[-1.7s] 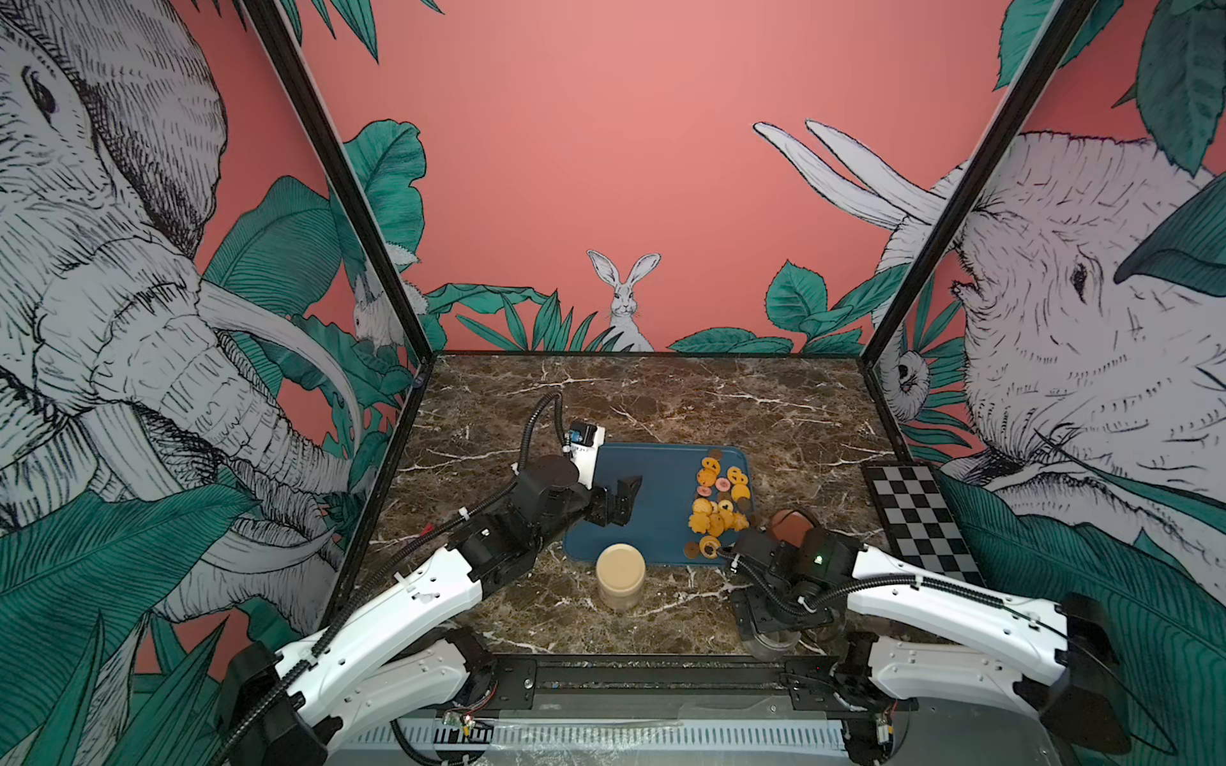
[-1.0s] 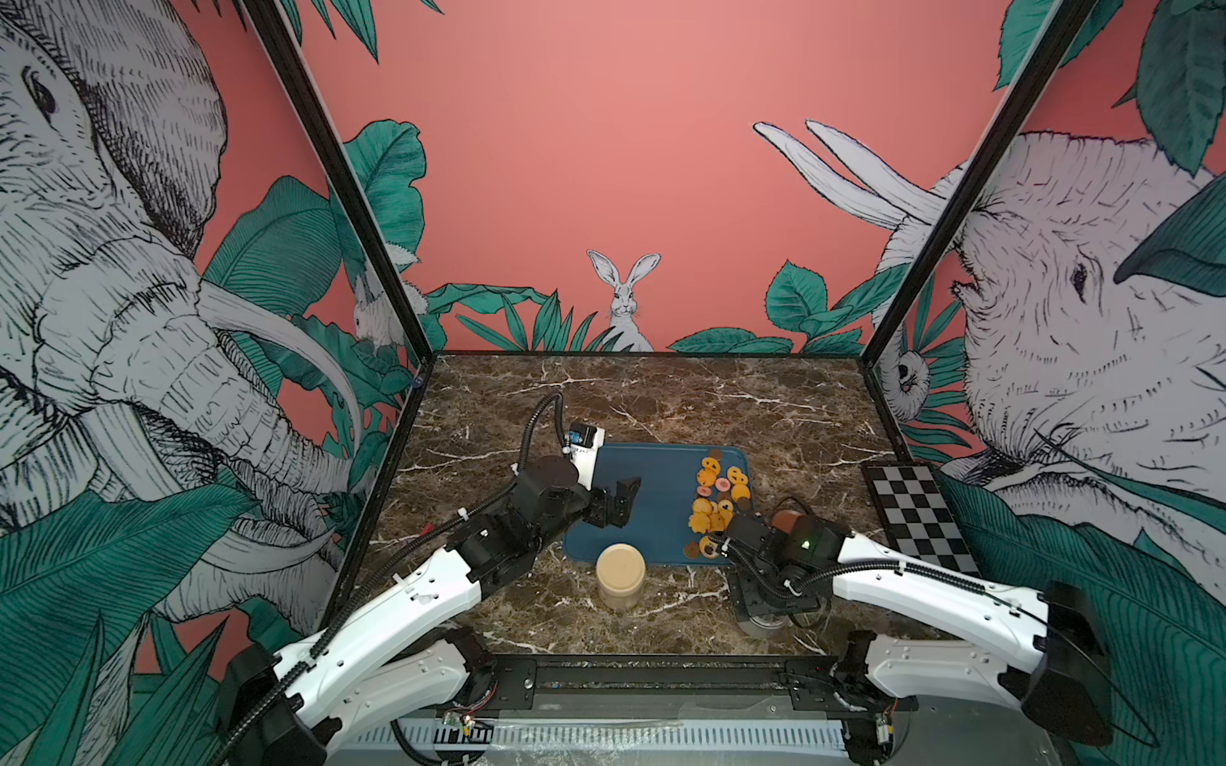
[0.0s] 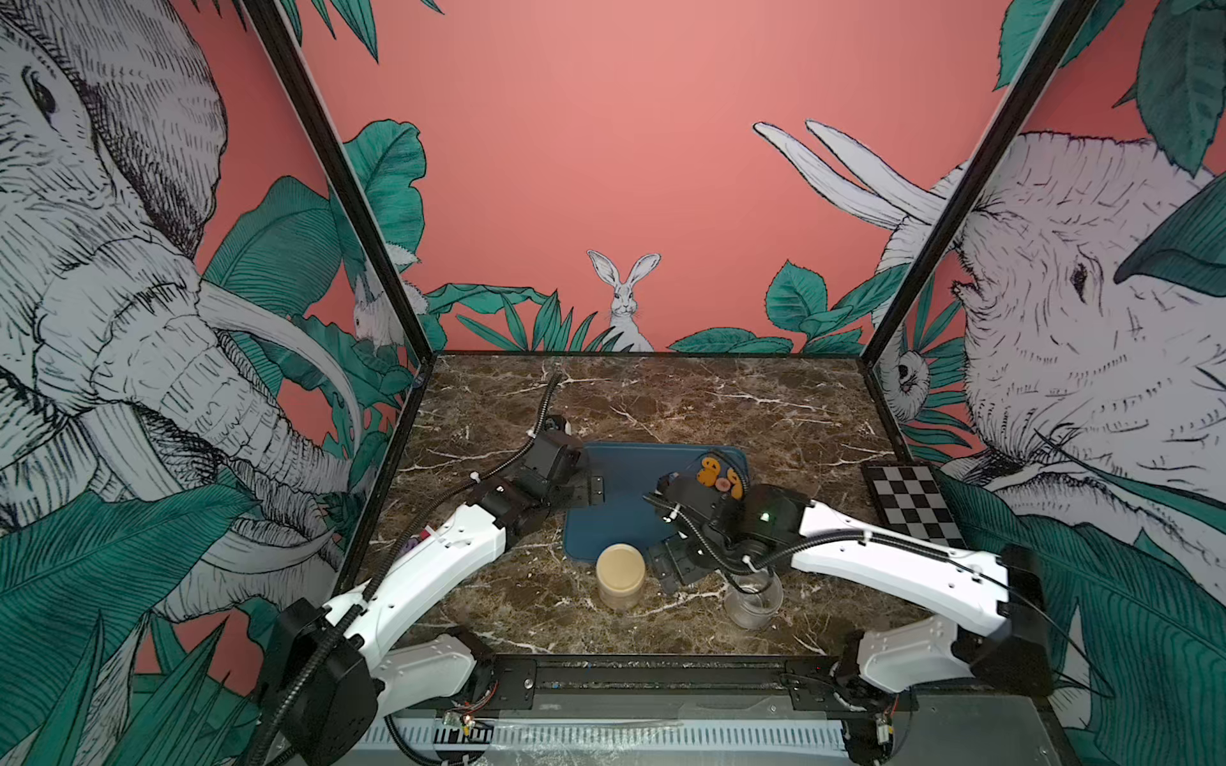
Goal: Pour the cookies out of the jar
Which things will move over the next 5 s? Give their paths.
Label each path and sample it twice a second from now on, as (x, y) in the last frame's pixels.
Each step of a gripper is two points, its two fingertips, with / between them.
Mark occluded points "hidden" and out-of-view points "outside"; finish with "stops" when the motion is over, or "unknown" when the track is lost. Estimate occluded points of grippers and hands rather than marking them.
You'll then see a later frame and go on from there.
clear jar of cookies: (621, 578) (621, 578) (621, 578) (621, 578) (621, 578) (621, 578) (623, 576) (646, 548) (694, 489) (681, 494) (661, 492)
beige jar lid: (621, 567) (621, 567) (621, 567) (621, 567) hidden hidden hidden hidden (709, 472) (699, 475) (681, 472)
batch of orange and pink cookies: (621, 592) (621, 592) (621, 592) (621, 592) hidden hidden hidden hidden (684, 499) (671, 504) (650, 503)
robot's left gripper: (550, 477)/(600, 476) (535, 497)/(584, 490) (526, 513)/(576, 504) (524, 518)/(574, 510) (523, 518)/(572, 510) (495, 537)/(544, 519) (500, 530)/(547, 513) (553, 476)/(589, 471) (648, 475)/(678, 513) (666, 479)/(687, 533) (666, 473)/(687, 528)
robot's right gripper: (654, 569)/(703, 544) (597, 575)/(640, 542) (590, 585)/(632, 549) (590, 588)/(632, 554) (592, 584)/(635, 552) (613, 606)/(653, 575) (617, 601)/(654, 572) (631, 563)/(673, 537) (691, 512)/(735, 499) (677, 527)/(715, 511) (653, 525)/(689, 511)

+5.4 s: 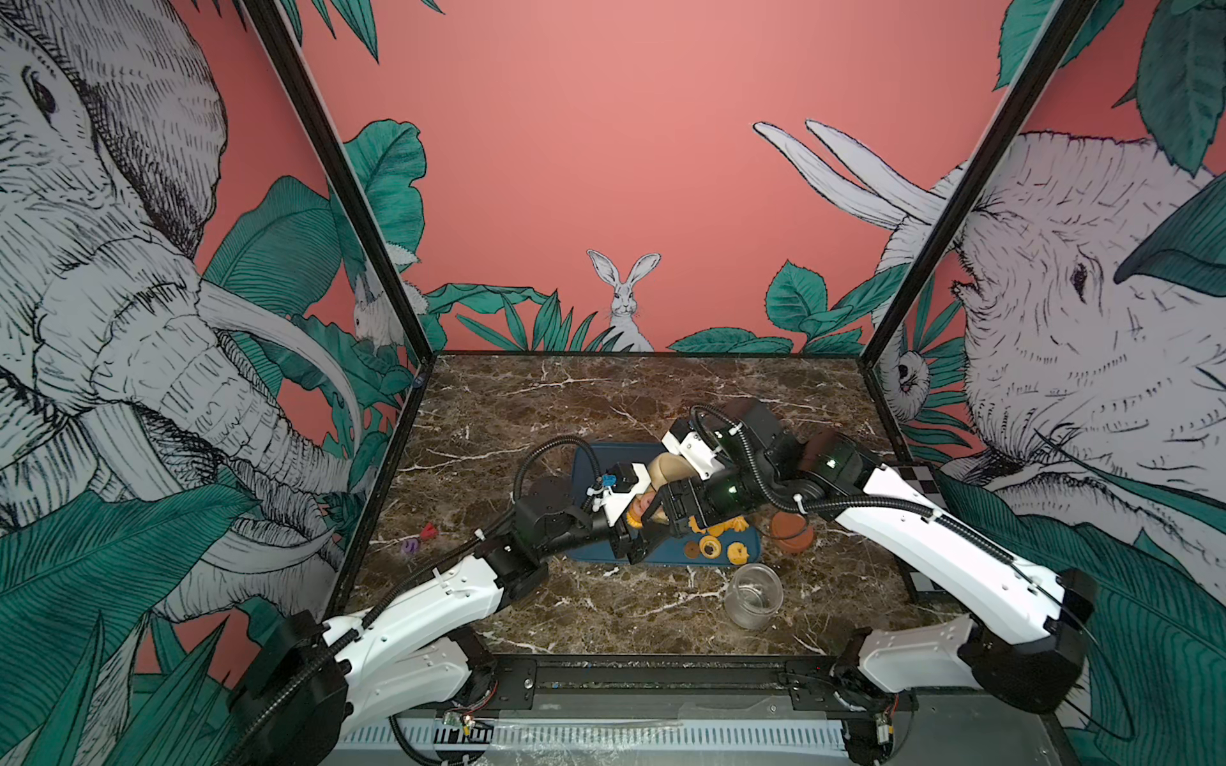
clear jar of cookies: (653, 490) (640, 498) (636, 507) (630, 511) (623, 504) (617, 501) (614, 499) (621, 492) (630, 484) (611, 481) (594, 484)
beige jar lid: (672, 469) (653, 475) (649, 481) (646, 484) (638, 479) (630, 475) (626, 471) (634, 465) (644, 460) (623, 456) (604, 461)
batch of orange and pink cookies: (644, 502) (634, 509) (632, 515) (626, 517) (619, 511) (613, 507) (610, 504) (617, 496) (626, 490) (607, 488) (590, 494)
robot's left gripper: (657, 479)/(679, 524) (643, 487)/(667, 529) (640, 496)/(664, 534) (635, 498)/(659, 534) (622, 490)/(650, 524) (613, 489)/(644, 520) (613, 490)/(643, 520) (622, 486)/(647, 512) (644, 483)/(655, 511) (607, 474)/(636, 502) (577, 475)/(616, 498)
robot's right gripper: (643, 524)/(684, 511) (651, 492)/(693, 481) (629, 487)/(663, 485) (629, 487)/(660, 488) (628, 476)/(666, 479) (611, 465)/(649, 476) (609, 464)/(641, 475) (617, 463)/(639, 469) (631, 462)/(646, 455) (631, 440)/(660, 443) (637, 439)/(678, 454)

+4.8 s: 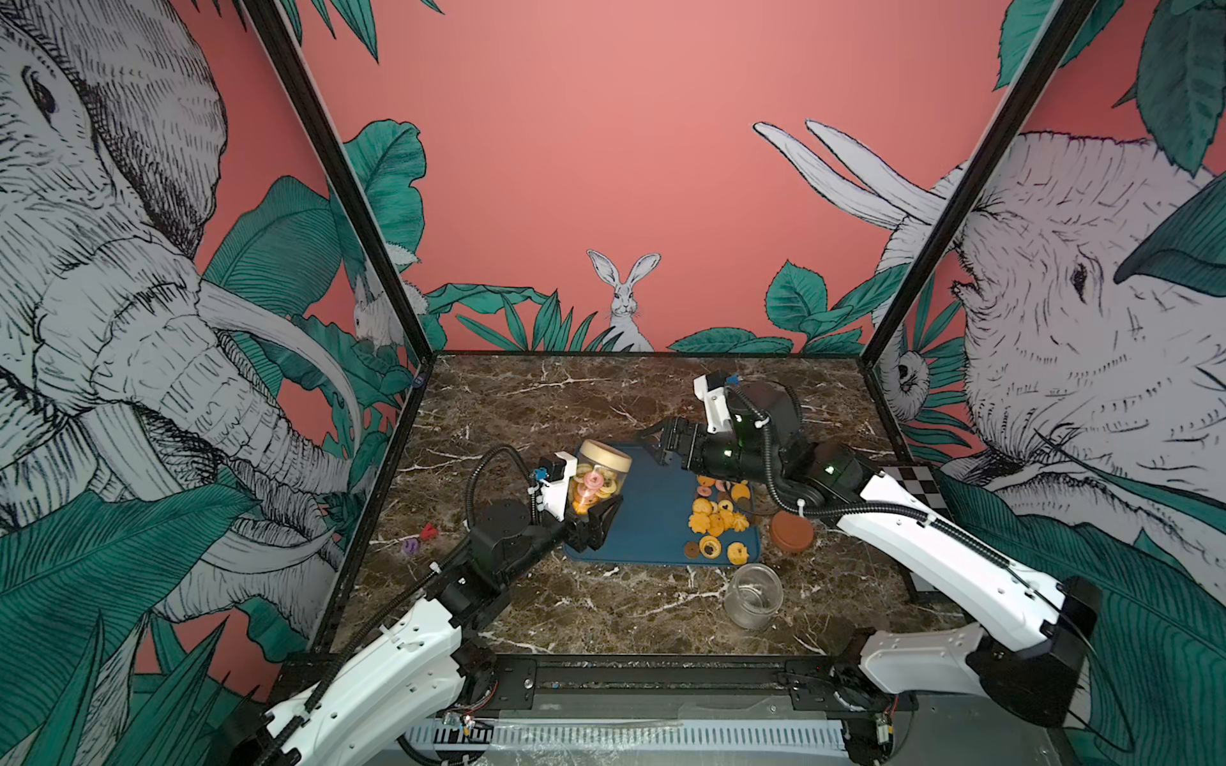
clear jar of cookies: (596, 481) (592, 490) (590, 496) (594, 499) (605, 502) (612, 505) (613, 506) (614, 500) (616, 490) (625, 487) (629, 493)
beige jar lid: (605, 458) (601, 465) (600, 471) (605, 475) (615, 479) (623, 482) (625, 481) (625, 474) (626, 463) (636, 461) (642, 468)
batch of orange and pink cookies: (592, 490) (588, 500) (586, 506) (592, 508) (602, 512) (610, 513) (611, 513) (612, 507) (614, 496) (621, 494) (624, 500)
robot's left gripper: (585, 475)/(621, 497) (576, 479)/(616, 505) (570, 485)/(611, 510) (573, 488)/(612, 513) (586, 493)/(623, 522) (596, 488)/(633, 519) (597, 488)/(634, 519) (598, 487)/(636, 515) (614, 481)/(646, 506) (629, 475)/(649, 503) (632, 489)/(654, 521)
robot's right gripper: (637, 438)/(675, 450) (635, 421)/(679, 438) (633, 431)/(678, 446) (626, 429)/(670, 444) (613, 439)/(654, 458) (607, 457)/(647, 478) (604, 461)/(641, 485) (602, 459)/(633, 479) (603, 449)/(627, 458) (611, 445)/(627, 444) (622, 424)/(654, 429)

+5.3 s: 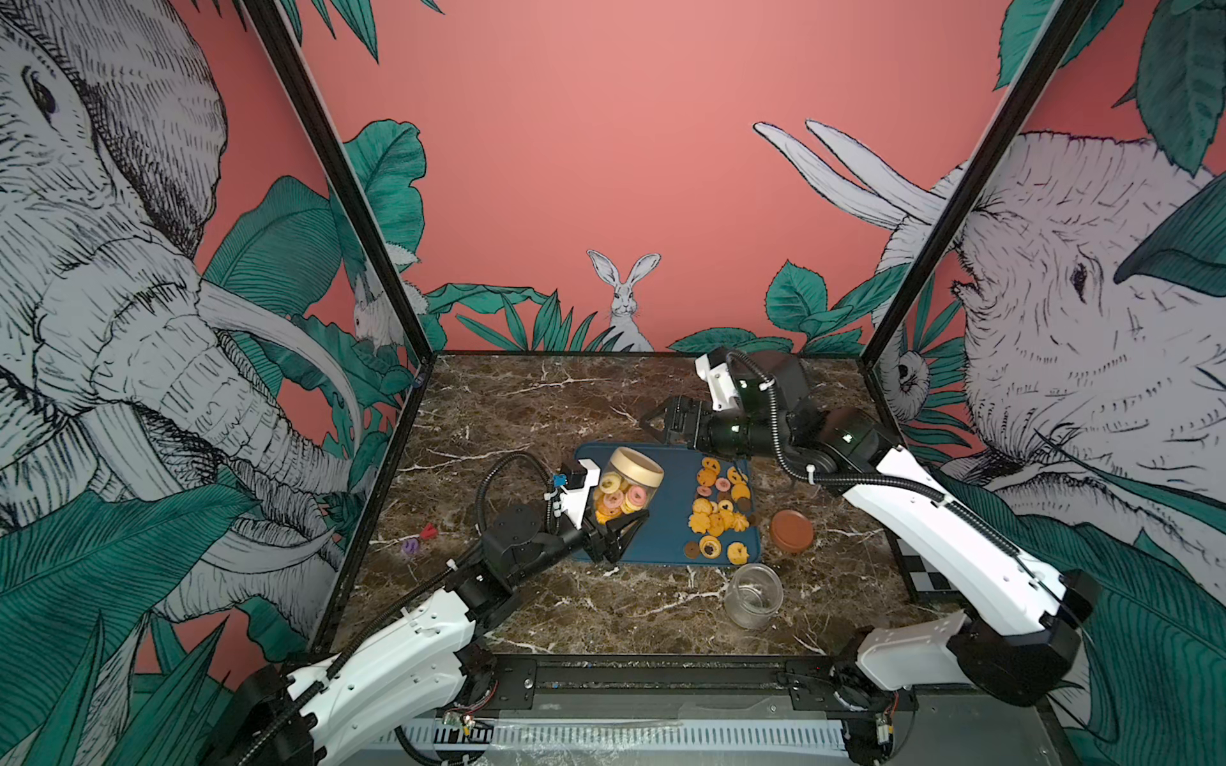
clear jar of cookies: (625, 490) (630, 498) (627, 498) (626, 497) (628, 494) (637, 495) (633, 501) (602, 484) (584, 487) stops
beige jar lid: (636, 467) (644, 477) (641, 476) (640, 473) (642, 467) (654, 462) (666, 467) (672, 544) hidden (670, 597) (670, 599)
batch of orange and pink cookies: (621, 498) (625, 506) (623, 505) (623, 503) (626, 501) (633, 502) (630, 509) (600, 492) (582, 492) stops
robot's left gripper: (618, 483)/(648, 513) (619, 485)/(650, 519) (618, 484)/(650, 517) (618, 486)/(650, 517) (635, 490)/(657, 522) (641, 490)/(659, 522) (639, 496)/(657, 532) (597, 479)/(631, 501) (567, 477)/(605, 491) (564, 485)/(602, 499) (565, 487)/(603, 500)
robot's right gripper: (640, 424)/(681, 438) (621, 451)/(662, 472) (614, 460)/(654, 481) (615, 465)/(648, 480) (626, 474)/(651, 470) (637, 467)/(650, 463) (655, 448)/(677, 452) (657, 575)/(697, 558) (653, 603)/(692, 581) (654, 607)/(696, 583) (654, 603)/(700, 576)

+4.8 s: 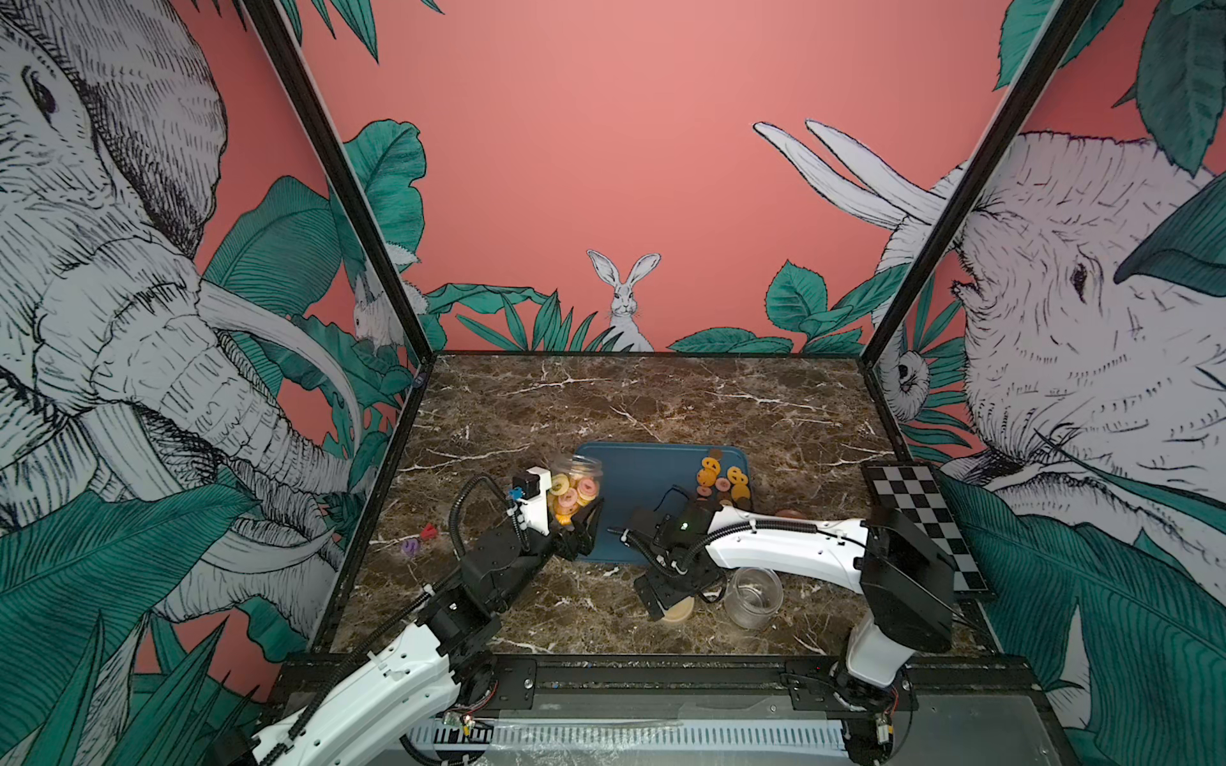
clear jar of cookies: (575, 490) (585, 497) (606, 507) (606, 515) (601, 514) (599, 519) (592, 519) (588, 505) (592, 504) (607, 519) (603, 515)
batch of orange and pink cookies: (573, 494) (584, 501) (604, 507) (604, 516) (604, 523) (605, 524) (598, 521) (594, 510) (590, 515) stops
robot's left gripper: (563, 485)/(602, 498) (574, 492)/(612, 507) (592, 509)/(629, 519) (592, 526)/(630, 523) (596, 533)/(627, 510) (606, 542)/(628, 505) (601, 543)/(617, 502) (587, 519)/(620, 492) (571, 507)/(614, 518) (578, 503)/(606, 539) (579, 491)/(601, 531)
robot's right gripper: (653, 609)/(698, 582) (678, 517)/(734, 496) (718, 490)/(779, 480) (719, 497)/(778, 491) (720, 502)/(779, 496) (726, 501)/(785, 497) (728, 500)/(788, 496) (729, 499)/(789, 497) (729, 495)/(788, 495) (735, 499)/(794, 500) (741, 495)/(799, 499)

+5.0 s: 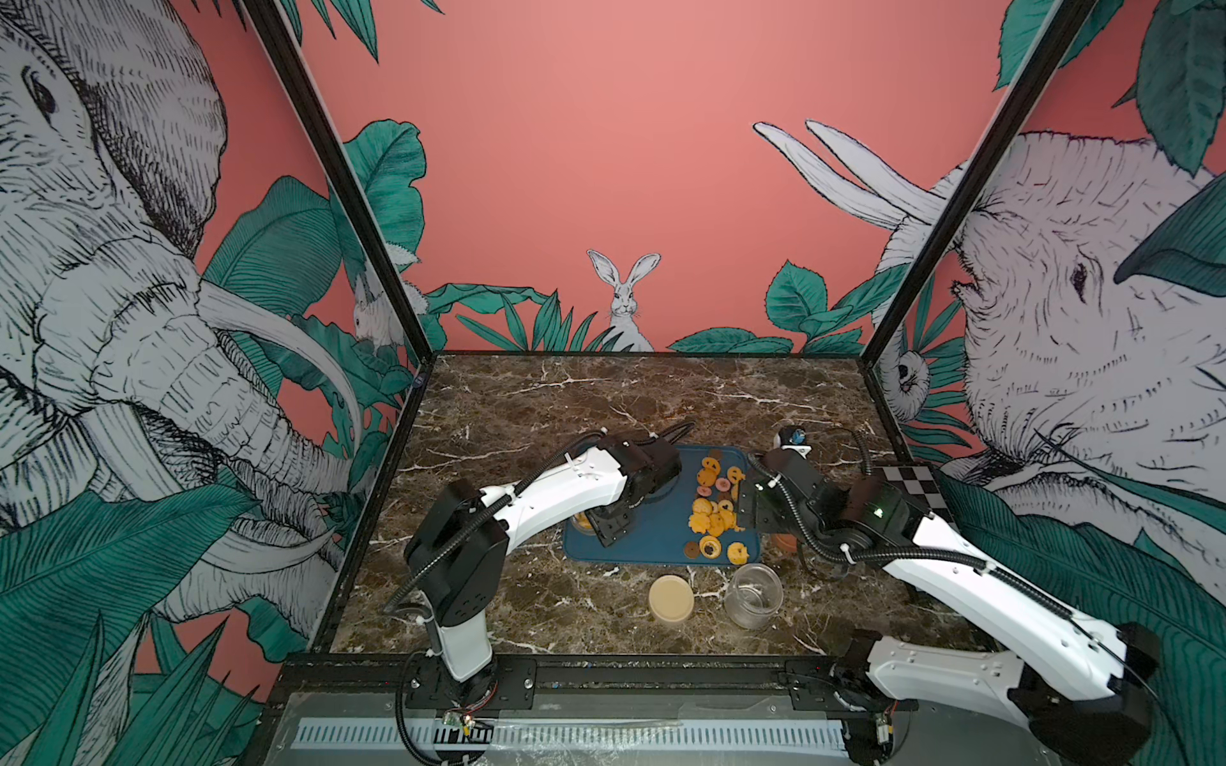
clear jar of cookies: (603, 515) (598, 506) (594, 507) (587, 487) (607, 507) (609, 511) (603, 507) (592, 505) (592, 511) (596, 511) (587, 505)
batch of orange and pink cookies: (594, 521) (601, 501) (594, 509) (587, 489) (607, 513) (611, 517) (612, 512) (613, 510) (616, 513) (623, 518) (625, 519)
robot's left gripper: (579, 491)/(601, 531) (569, 508)/(608, 529) (585, 504)/(618, 531) (575, 487)/(612, 504) (594, 520)/(633, 516) (614, 536)/(633, 498) (611, 532)/(618, 488) (573, 518)/(609, 495) (563, 512)/(604, 530) (569, 487)/(601, 519) (569, 483)/(603, 514)

